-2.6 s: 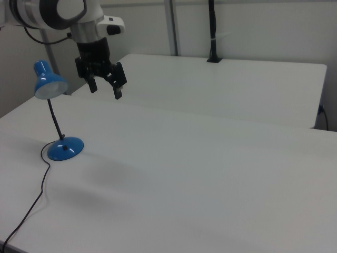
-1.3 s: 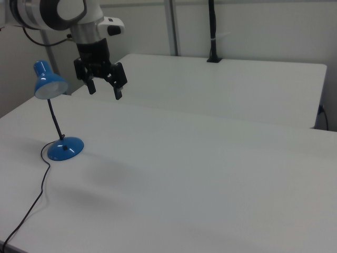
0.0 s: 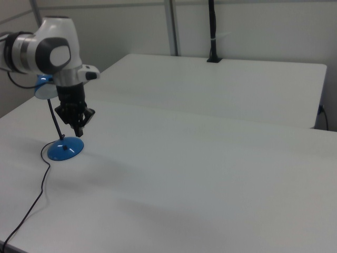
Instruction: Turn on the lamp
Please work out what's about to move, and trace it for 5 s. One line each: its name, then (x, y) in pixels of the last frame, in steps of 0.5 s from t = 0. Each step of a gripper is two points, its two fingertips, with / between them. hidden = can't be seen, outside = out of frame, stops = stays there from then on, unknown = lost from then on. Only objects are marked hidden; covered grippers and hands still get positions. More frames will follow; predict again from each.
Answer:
gripper: (82, 136)/(79, 135) (71, 137)/(71, 137) (64, 139)/(64, 139) (64, 144)/(64, 144) (67, 144)/(66, 143) (66, 144)/(66, 144) stops

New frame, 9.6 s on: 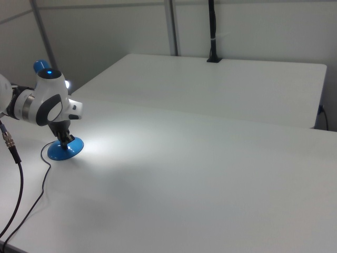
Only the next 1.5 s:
gripper: (65, 146)/(65, 146) (64, 149)/(64, 149) (70, 150)/(64, 146) (95, 125)/(76, 119)

